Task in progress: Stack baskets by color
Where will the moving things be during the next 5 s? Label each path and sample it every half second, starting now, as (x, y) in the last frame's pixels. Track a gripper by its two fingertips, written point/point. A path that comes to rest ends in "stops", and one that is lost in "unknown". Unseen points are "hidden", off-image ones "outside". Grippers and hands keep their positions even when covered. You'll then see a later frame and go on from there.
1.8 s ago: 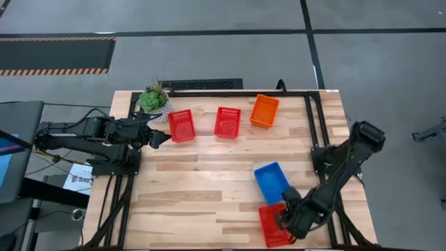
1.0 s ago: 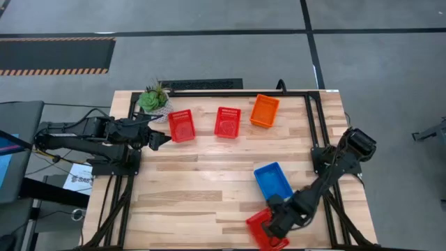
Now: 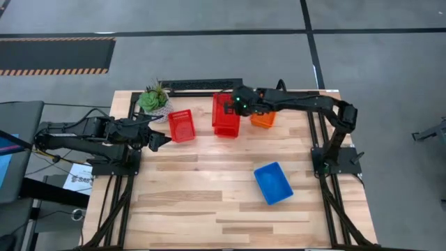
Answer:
red plastic basket: (225, 112) (226, 116) (226, 120) stops
red plastic basket: (182, 125) (182, 125) (182, 125) (182, 125) (182, 125) (182, 125) (181, 127) (186, 125) (203, 114) (211, 116) (220, 117)
robot's right gripper: (234, 112)/(234, 112) (237, 119)/(238, 119) (236, 121)/(241, 122) (211, 114)/(218, 114) (191, 130)/(197, 128) (189, 133)/(196, 131) (192, 132)/(193, 131) (194, 127)/(194, 127) (214, 112)/(214, 112) (232, 113)/(232, 113) (231, 122)/(231, 122)

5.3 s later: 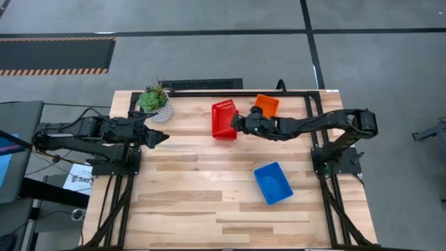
robot's left gripper: (163, 133)/(168, 136) (163, 133)/(168, 136) (163, 133)/(168, 136) (162, 132)/(168, 135) (164, 130)/(169, 134) (169, 126)/(172, 132) (166, 127)/(166, 137) (169, 138)/(167, 148) (175, 147)/(173, 157) stops
robot's right gripper: (233, 122)/(233, 122) (235, 127)/(236, 127) (235, 120)/(243, 120) (229, 127)/(236, 127) (231, 113)/(237, 112) (260, 111)/(262, 105) (271, 127)/(271, 122) (274, 140)/(274, 133) (273, 150)/(273, 142) (271, 150)/(272, 142) (284, 142)/(284, 134)

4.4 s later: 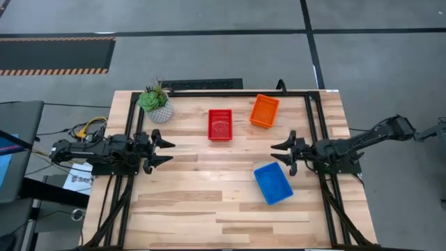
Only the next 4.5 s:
robot's right gripper: (271, 154)/(271, 146) (286, 140)/(286, 131) (278, 146)/(279, 138) stops

